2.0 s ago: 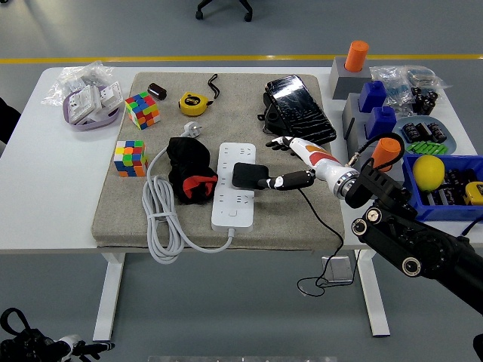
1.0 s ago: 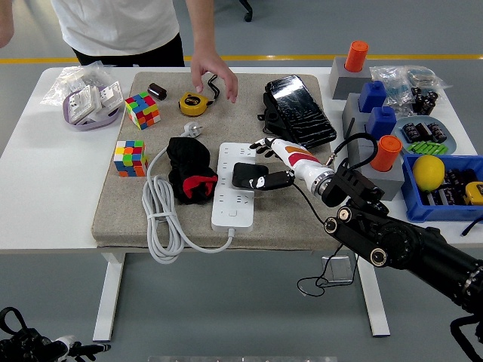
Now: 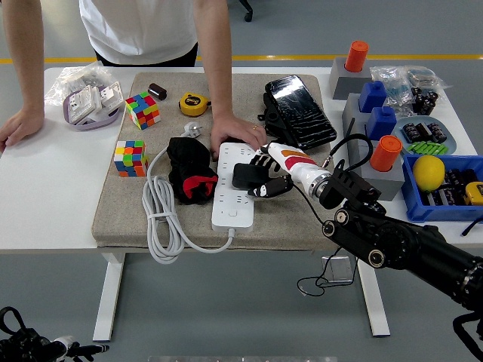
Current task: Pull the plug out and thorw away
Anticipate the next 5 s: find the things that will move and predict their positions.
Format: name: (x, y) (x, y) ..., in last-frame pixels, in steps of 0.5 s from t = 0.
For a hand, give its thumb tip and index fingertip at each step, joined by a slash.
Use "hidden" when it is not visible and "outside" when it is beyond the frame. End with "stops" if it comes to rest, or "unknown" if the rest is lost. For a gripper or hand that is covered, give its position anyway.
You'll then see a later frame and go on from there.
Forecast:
black power adapter plug: (251, 176) (251, 177) (245, 175) (242, 175) (242, 177) (255, 171) (268, 157) (272, 170) (272, 179) stops
right robot hand: (248, 193)/(250, 164) (252, 194)/(251, 165) (249, 189)/(246, 162) (247, 187)/(242, 161) (248, 190)/(244, 163) (259, 186)/(259, 158) (274, 171)/(275, 143) (279, 183)/(280, 154) (270, 177)/(269, 147) (248, 209)/(244, 176) (243, 241)/(228, 214)

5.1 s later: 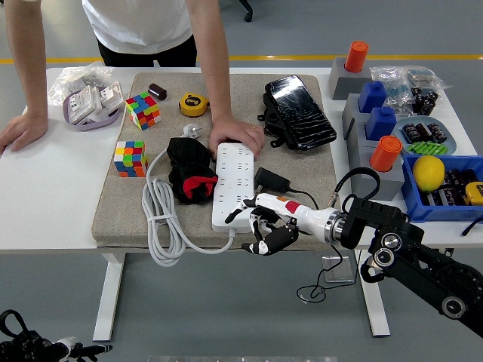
black power adapter plug: (272, 180) (272, 180) (272, 180) (272, 180) (272, 180) (272, 180) (275, 181) (282, 180) (287, 178) stops
right robot hand: (242, 247)/(226, 222) (245, 247)/(226, 213) (253, 243)/(235, 208) (248, 244)/(229, 207) (251, 249)/(231, 215) (238, 239)/(216, 199) (256, 214)/(239, 167) (290, 195)/(284, 144) (314, 188)/(316, 139) (323, 186)/(327, 139) (327, 184)/(332, 137)
left robot hand: (112, 348)/(96, 360) (111, 346)/(95, 358) (110, 348)/(94, 360) (110, 348)/(94, 360) (110, 348)/(94, 360) (110, 347)/(94, 359) (110, 344)/(96, 356) (110, 342)/(95, 354) (110, 339)/(95, 351) stops
human hand on the left: (12, 149)/(0, 154) (12, 149)/(0, 154) (12, 149)/(0, 154) (12, 149)/(0, 154) (13, 149)/(0, 154) (13, 149)/(0, 154) (10, 129)/(0, 136) outside outside outside outside
human hand on the right: (214, 158)/(257, 157) (214, 158)/(257, 157) (214, 158)/(257, 157) (214, 158)/(257, 157) (215, 158)/(258, 157) (215, 158)/(258, 157) (242, 169)/(266, 163) (257, 164)/(267, 159) (229, 114)/(238, 114) (140, 41)/(144, 46) (63, 15)/(56, 26)

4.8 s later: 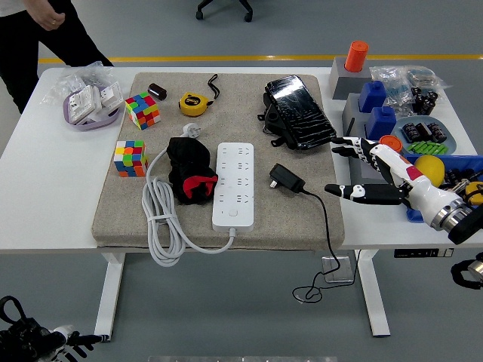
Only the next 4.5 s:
right robot hand: (325, 188)/(331, 140) (330, 180)/(336, 133) (338, 174)/(346, 126) (348, 168)/(357, 122) (356, 162)/(367, 118) (359, 159)/(370, 115) stops

